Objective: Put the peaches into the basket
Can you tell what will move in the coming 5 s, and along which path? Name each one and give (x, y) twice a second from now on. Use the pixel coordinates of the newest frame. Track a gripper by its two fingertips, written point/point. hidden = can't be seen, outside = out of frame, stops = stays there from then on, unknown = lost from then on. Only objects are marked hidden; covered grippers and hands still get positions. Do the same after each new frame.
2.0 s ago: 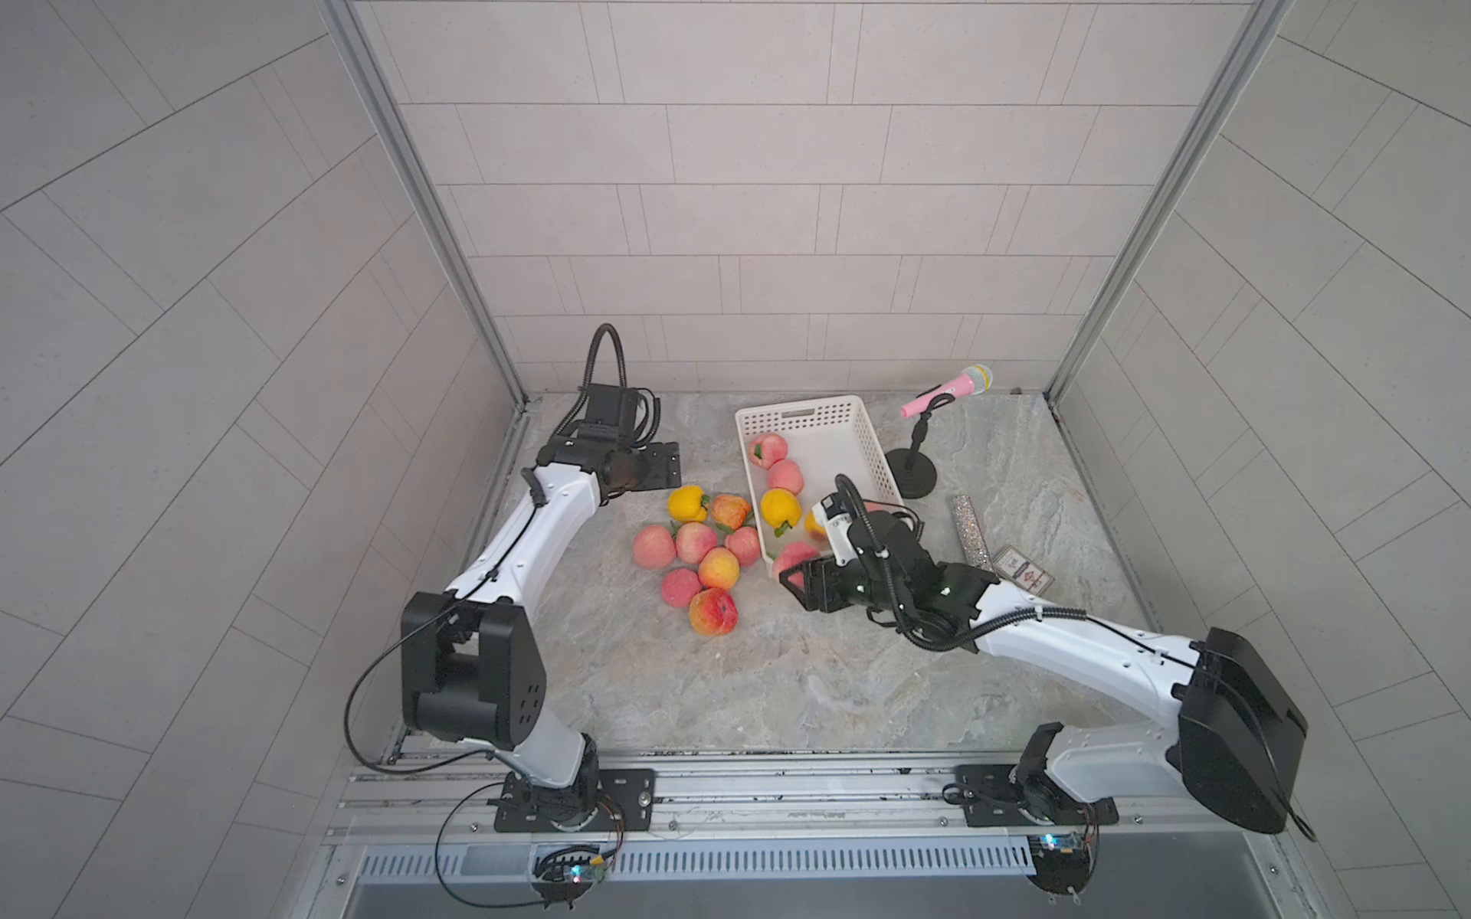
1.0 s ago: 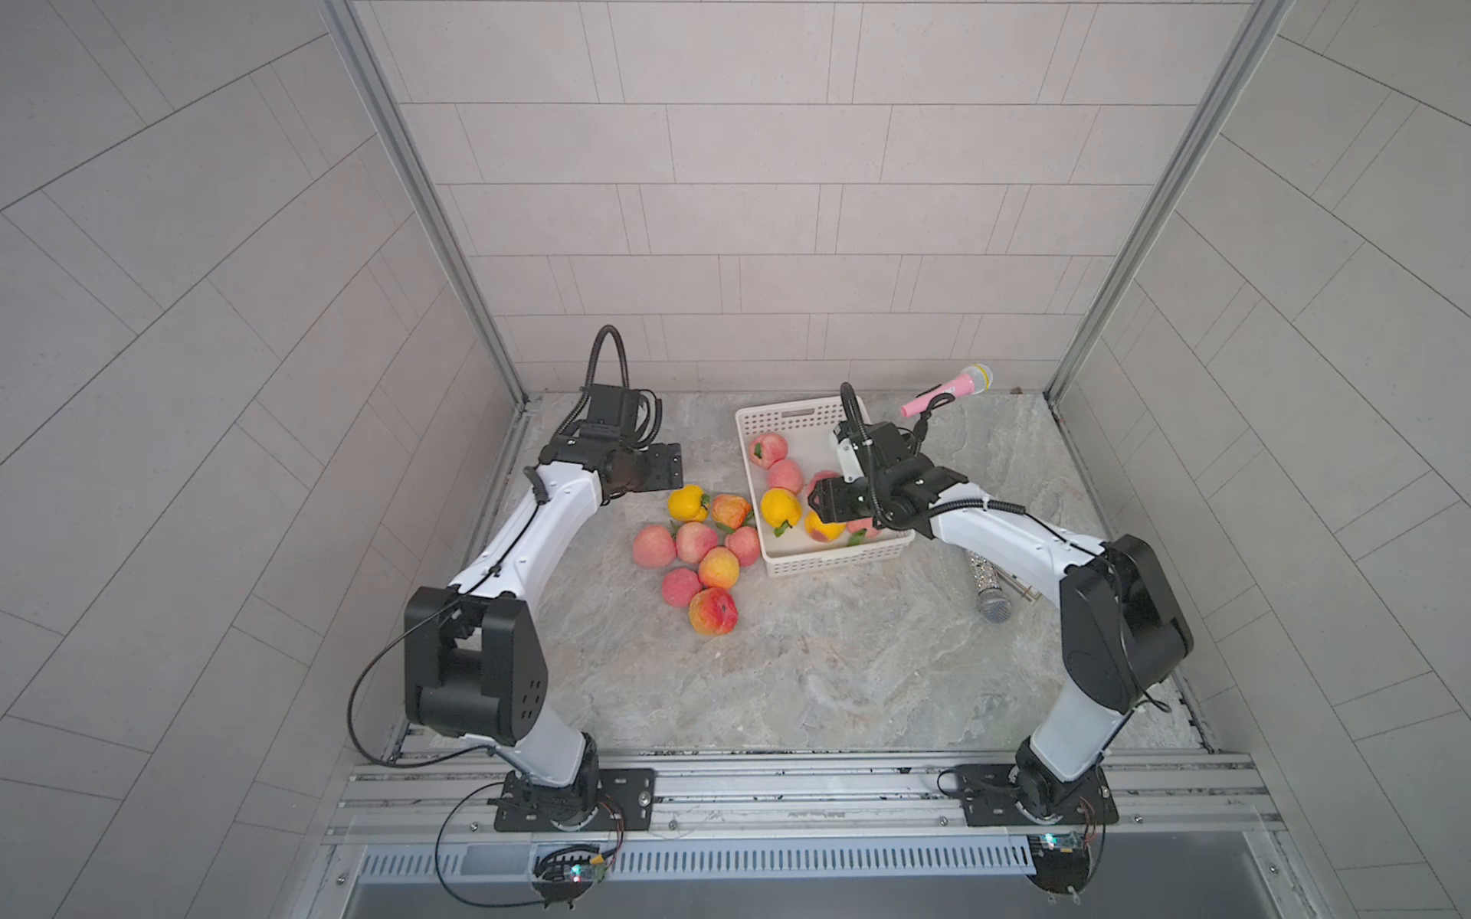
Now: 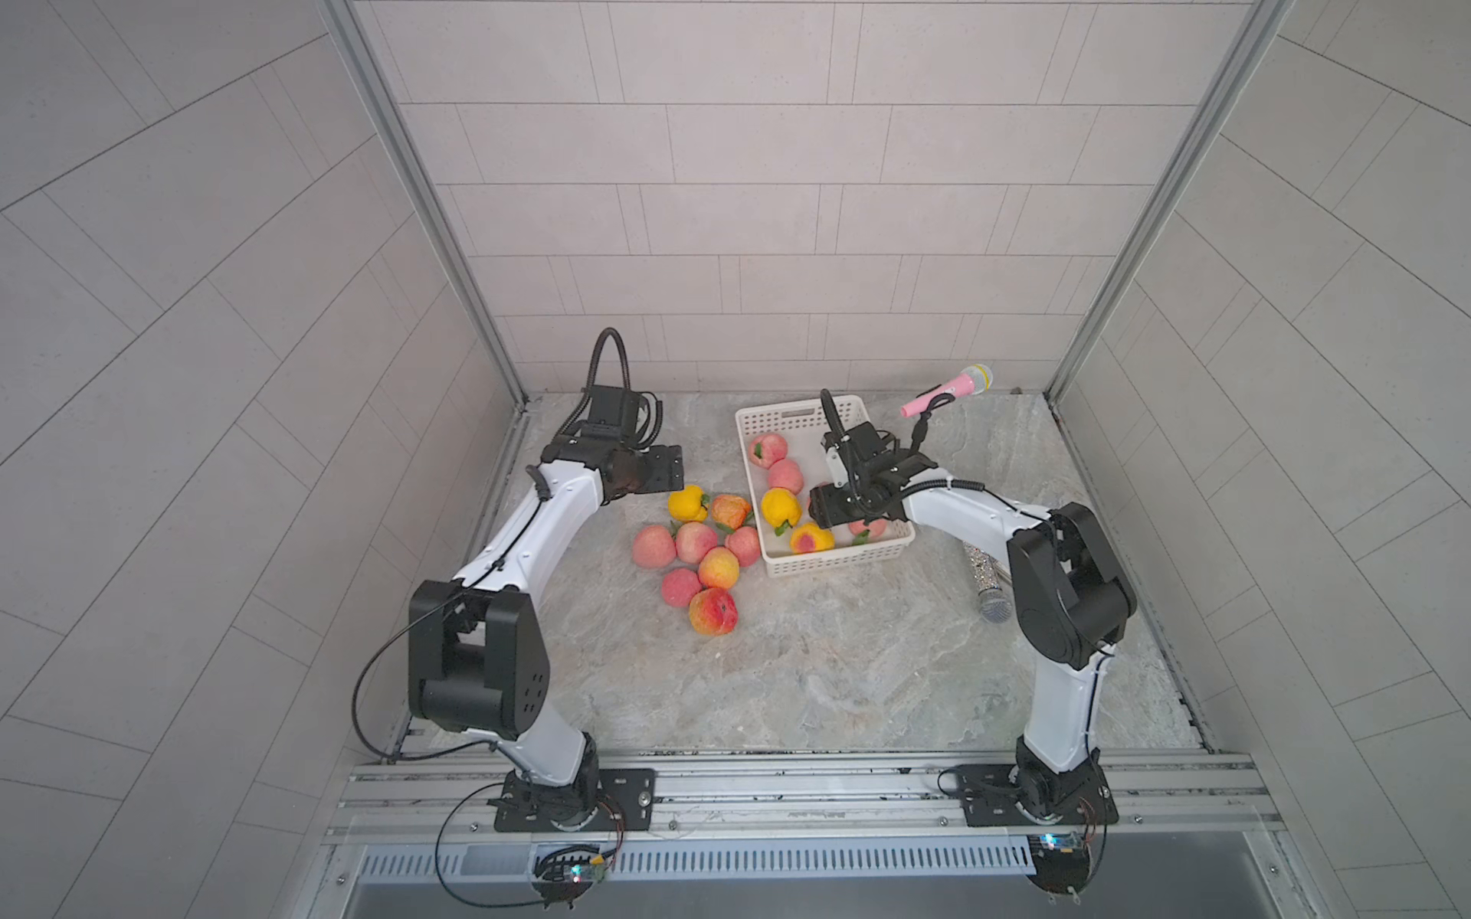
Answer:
yellow peach: (687, 503) (687, 503) (687, 503) (687, 503) (687, 503) (687, 503) (687, 503) (717, 470) (765, 440) (800, 442) hidden
left gripper: (680, 455)/(680, 487) (680, 455)/(680, 487) (680, 455)/(680, 487) (684, 458)/(684, 491) (690, 465)/(690, 497) (699, 479)/(697, 511) (697, 484)/(695, 513) (726, 454)/(722, 481) (774, 425)/(767, 455) (811, 428)/(805, 458) (822, 437)/(813, 467)
right gripper: (811, 510)/(841, 492) (806, 515)/(837, 496) (803, 518)/(837, 494) (806, 514)/(840, 490) (821, 520)/(854, 499) (831, 531)/(863, 510) (834, 531)/(866, 511) (838, 531)/(870, 510) (846, 536)/(878, 516) stops

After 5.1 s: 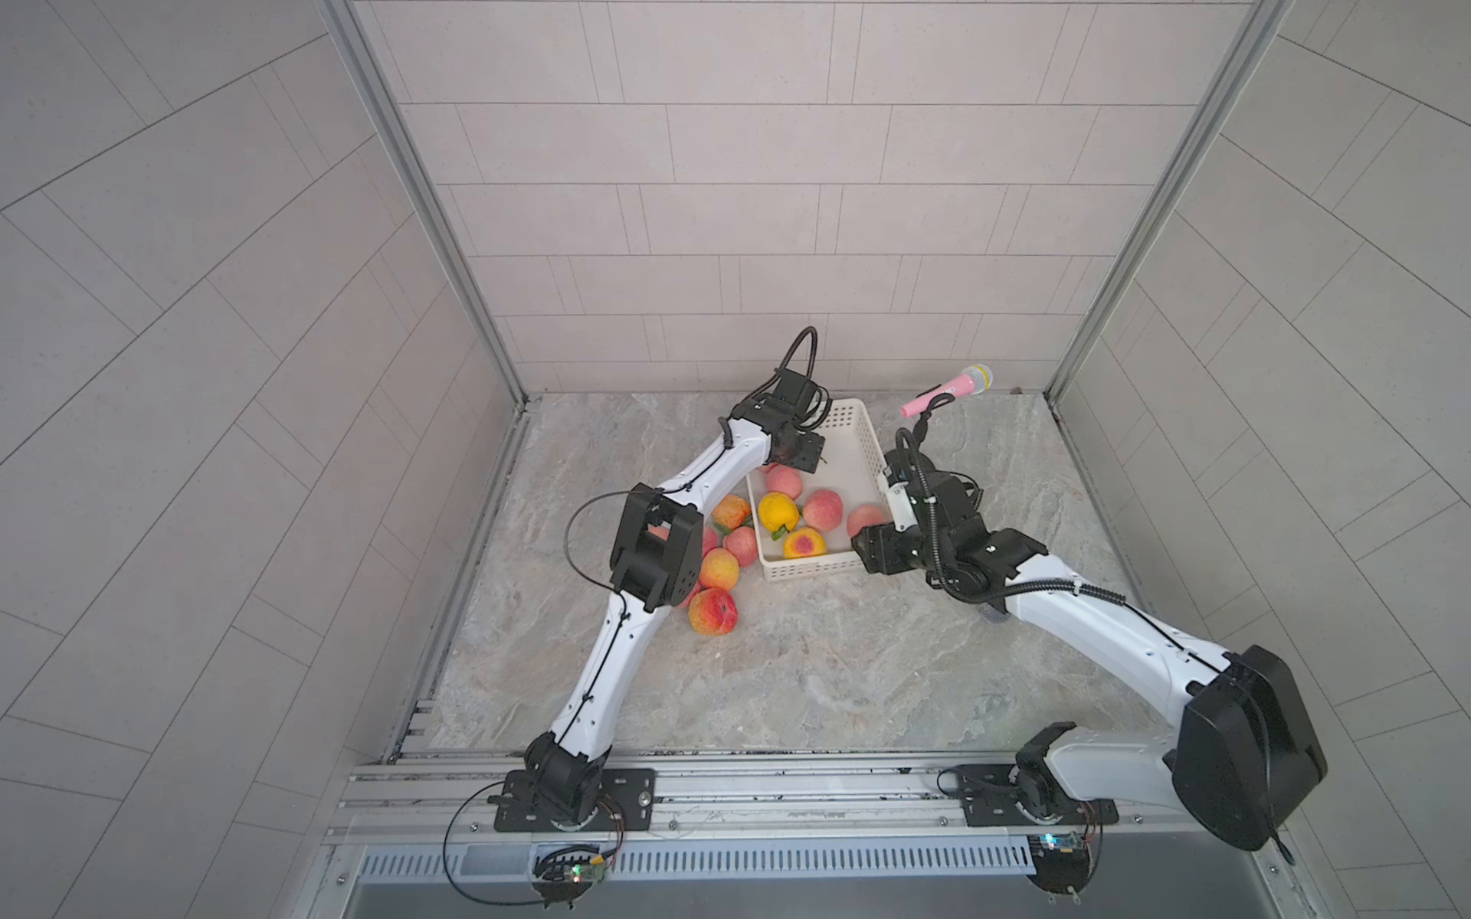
large red-orange peach: (713, 611) (713, 611) (713, 611) (713, 611) (713, 611) (713, 611) (713, 611) (713, 613) (755, 556) (825, 496) hidden
left gripper: (823, 439)/(814, 469) (827, 430)/(816, 466) (808, 420)/(800, 455) (723, 437)/(719, 473) (683, 457)/(683, 492) stops
right gripper: (850, 547)/(883, 526) (847, 547)/(879, 527) (828, 554)/(861, 533) (752, 590)/(784, 566) (701, 618)/(733, 593) (692, 620)/(729, 595) (694, 625)/(729, 600) (696, 625)/(729, 602) (739, 575)/(771, 550) (813, 507)/(845, 485) (830, 487)/(862, 469)

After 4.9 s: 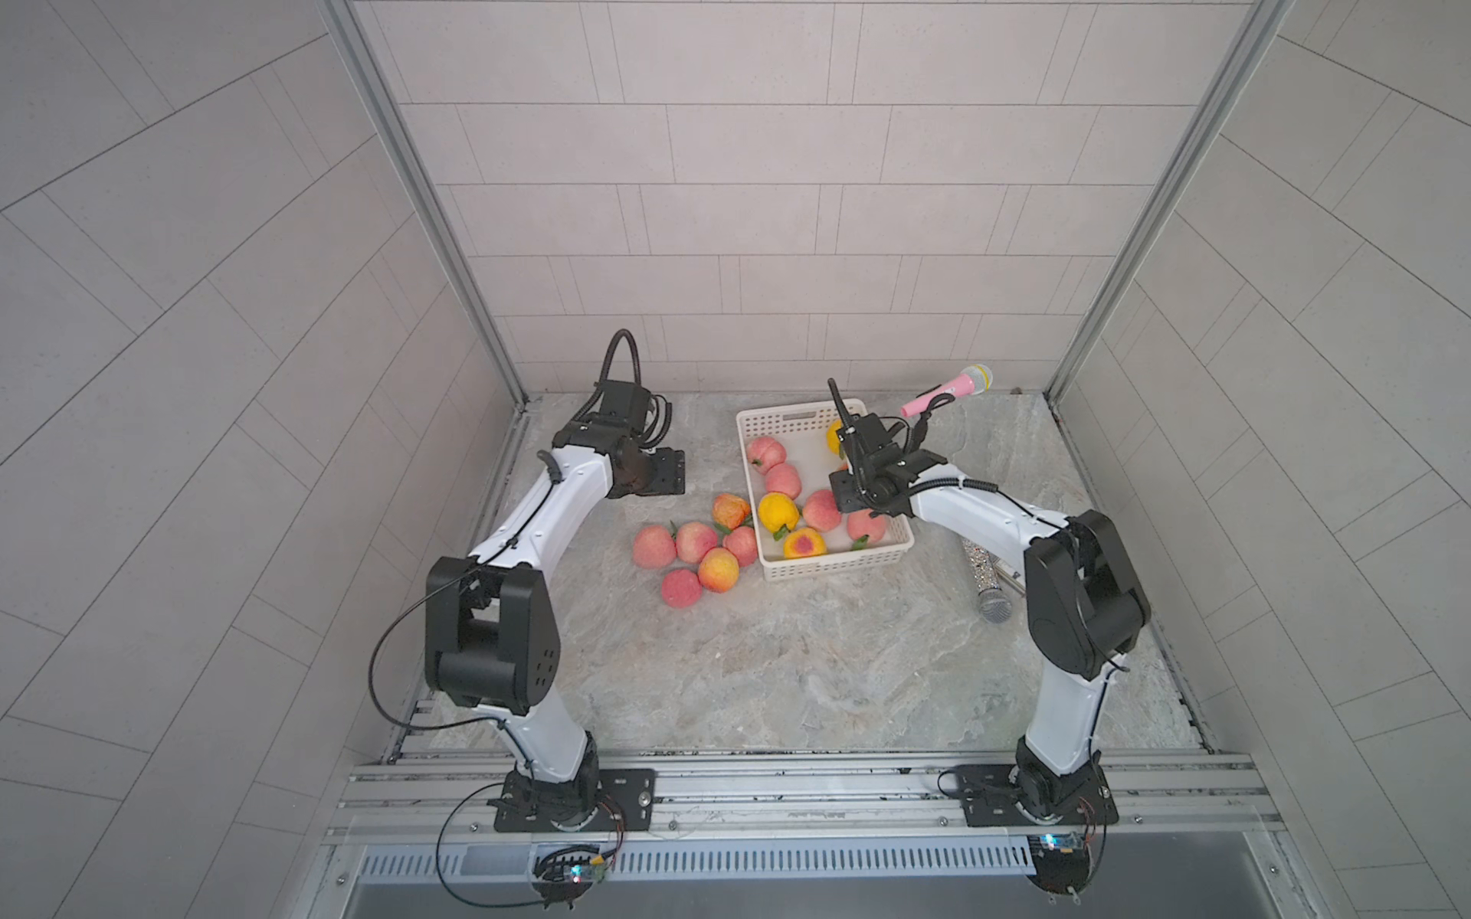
left gripper: (683, 457)/(683, 492) (683, 457)/(683, 492) (685, 459)/(685, 493) (688, 461)/(688, 495) (697, 465)/(696, 500) (715, 475)/(711, 508) (734, 484)/(726, 516) (744, 490)/(735, 521) (741, 491)/(734, 520) (740, 485)/(733, 512) (742, 466)/(735, 499)
right gripper: (830, 487)/(862, 469) (830, 489)/(864, 473) (827, 489)/(866, 472) (824, 488)/(866, 470) (828, 489)/(869, 471) (841, 494)/(879, 476) (854, 498)/(890, 482) stops

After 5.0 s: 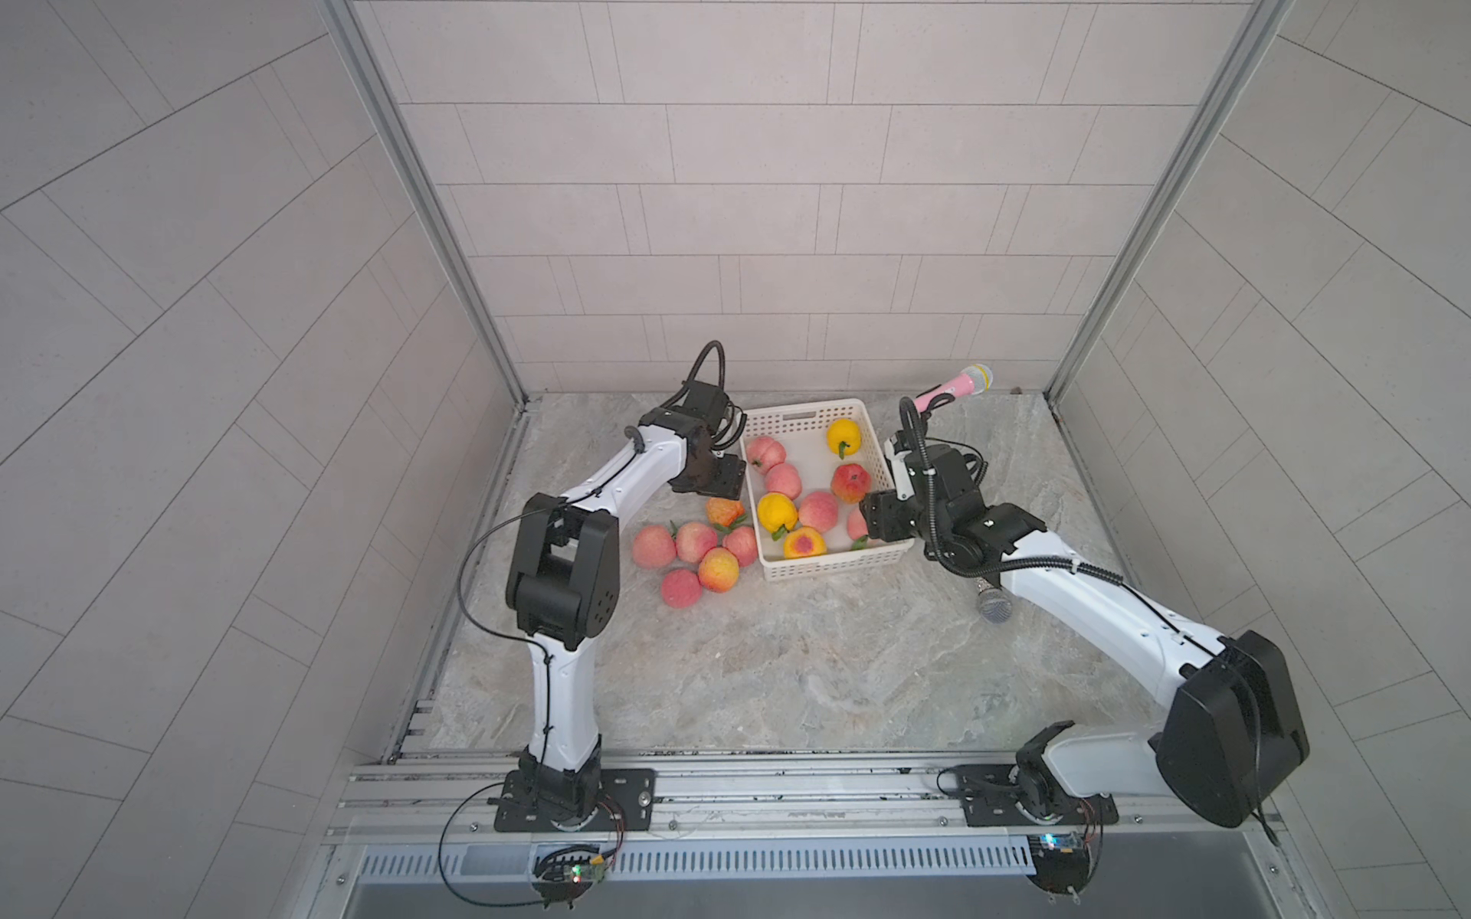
orange peach with leaf: (724, 508) (724, 508) (724, 508) (723, 503) (738, 478) (779, 432) (809, 443) stops
left gripper: (742, 466)/(735, 499) (742, 482)/(733, 515) (741, 488)/(732, 518) (739, 486)/(731, 513) (754, 460)/(747, 488) (793, 416)/(786, 446) (825, 427)/(818, 457) (824, 432)/(817, 462) (826, 429)/(818, 464) (797, 414)/(789, 449) (730, 430)/(730, 463)
right gripper: (860, 508)/(894, 492) (860, 508)/(894, 492) (860, 508)/(894, 492) (860, 509)/(894, 493) (862, 517)/(896, 501) (867, 533)/(901, 517) (873, 545)/(908, 526) (873, 545)/(908, 526) (872, 545)/(906, 526) (853, 552)/(887, 532) (786, 575)/(819, 553)

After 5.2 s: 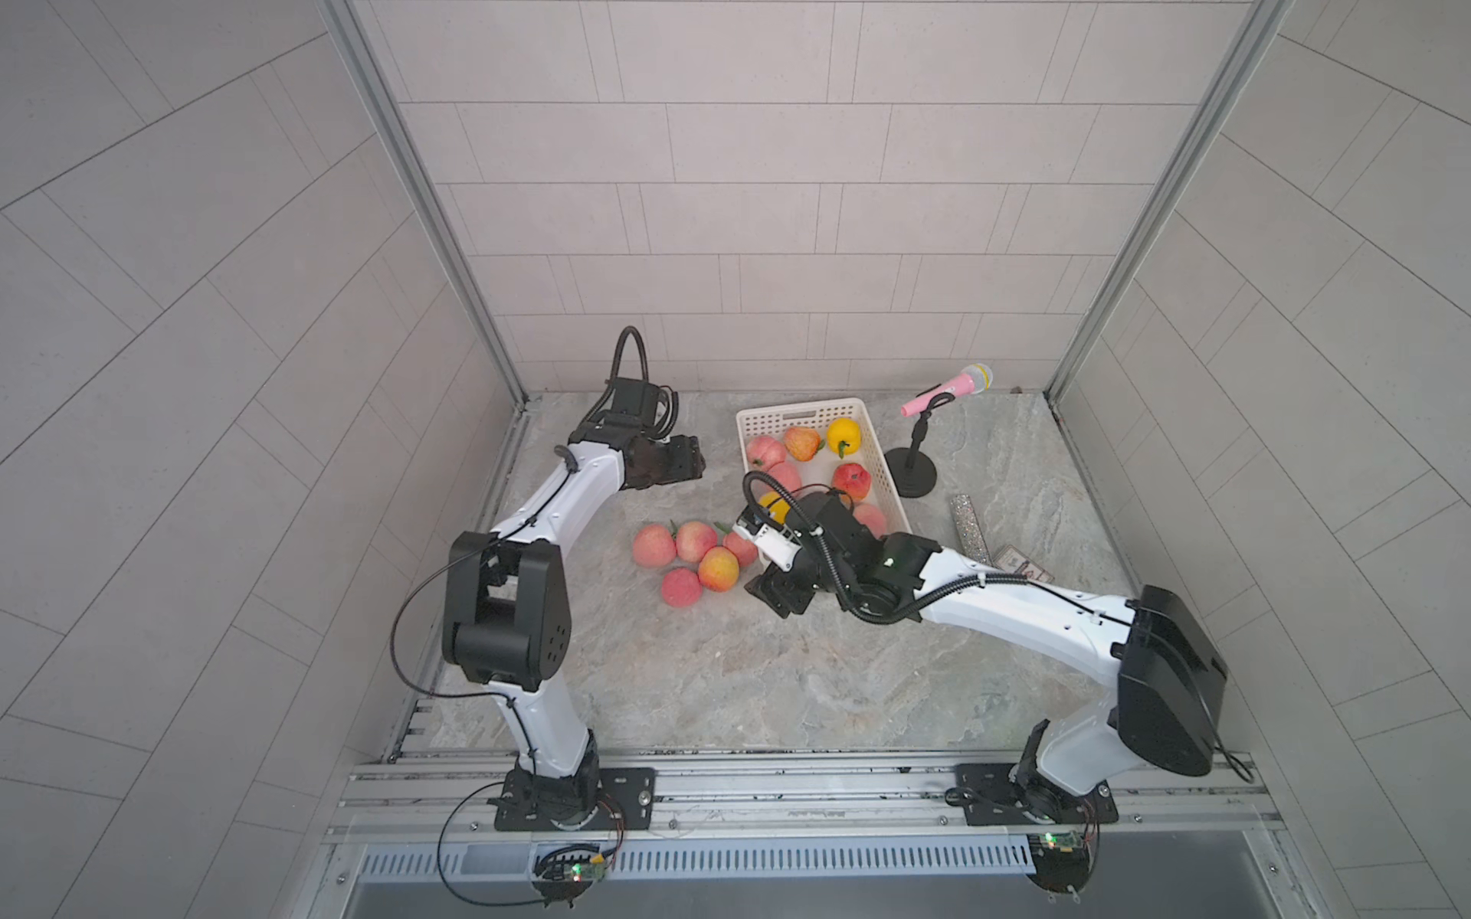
yellow-orange blushed peach: (719, 570) hidden hidden hidden hidden hidden (770, 501) hidden hidden hidden hidden
left gripper: (696, 446)/(701, 478) (680, 444)/(686, 476) (663, 442)/(672, 474) stops
right gripper: (747, 588)/(779, 565) (725, 587)/(758, 561) (703, 586)/(737, 557) (701, 586)/(733, 560) (703, 582)/(735, 556) (719, 555)/(749, 530) (764, 505)/(794, 483) (805, 477)/(835, 457) stops

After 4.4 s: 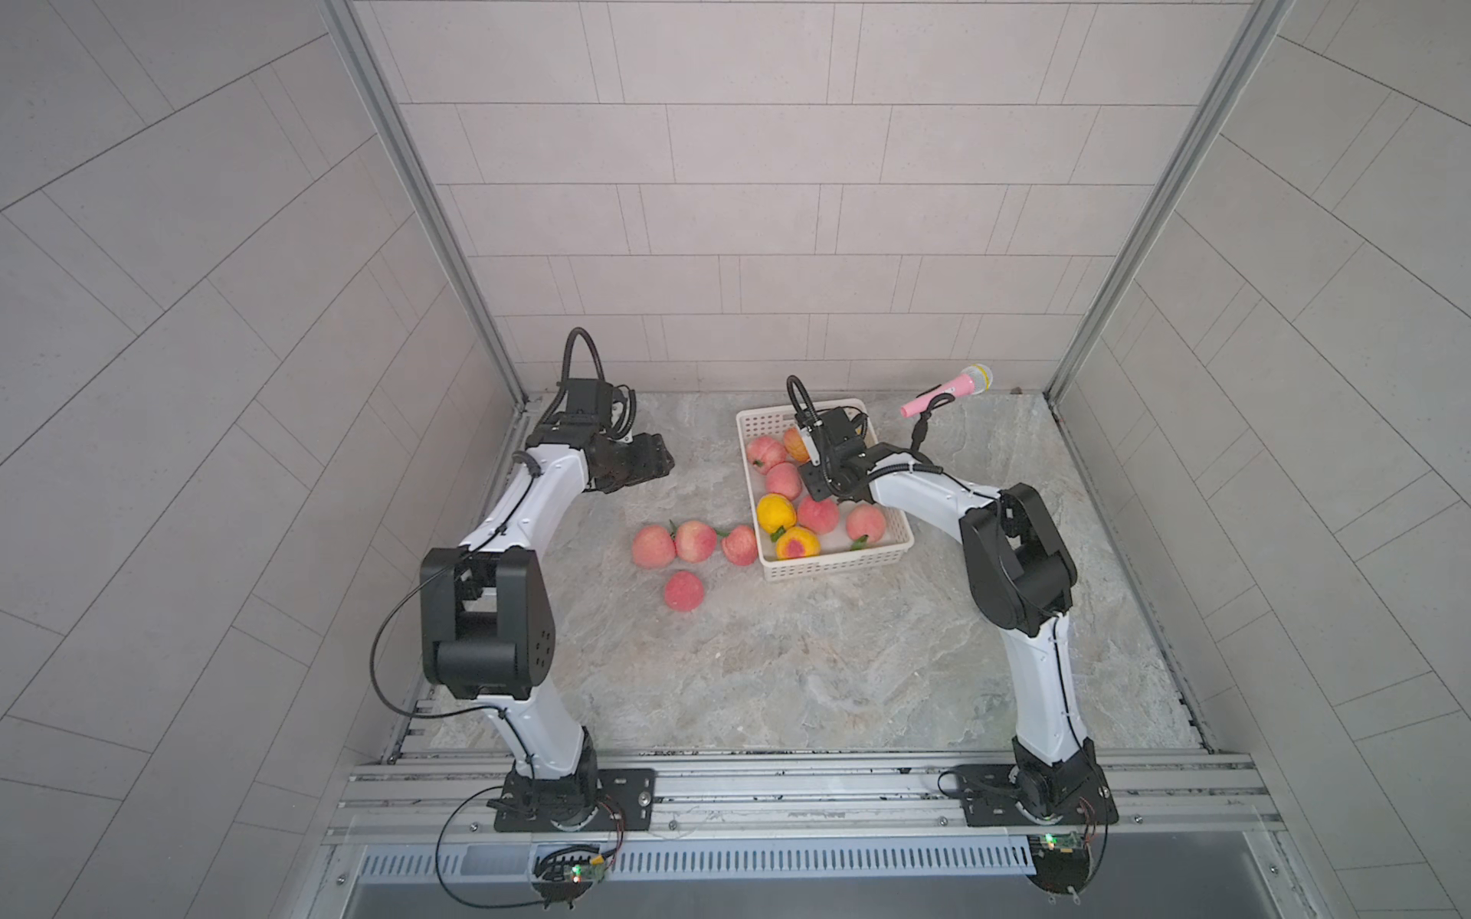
left gripper: (660, 441)/(669, 473) (660, 441)/(669, 473) (658, 447)/(667, 479) (650, 477)/(657, 509) (656, 509)/(663, 542) (658, 520)/(665, 554) (656, 518)/(663, 550) (685, 489)/(689, 522) (735, 441)/(733, 476) (767, 431)/(764, 465) (796, 430)/(792, 463)
right gripper: (802, 478)/(834, 459) (801, 472)/(836, 452) (804, 476)/(841, 456) (827, 523)/(862, 505) (829, 536)/(863, 518) (827, 538)/(862, 519) (827, 538)/(862, 519) (837, 531)/(871, 514) (852, 519)/(886, 505) (861, 520)/(896, 507) (869, 525)/(904, 511)

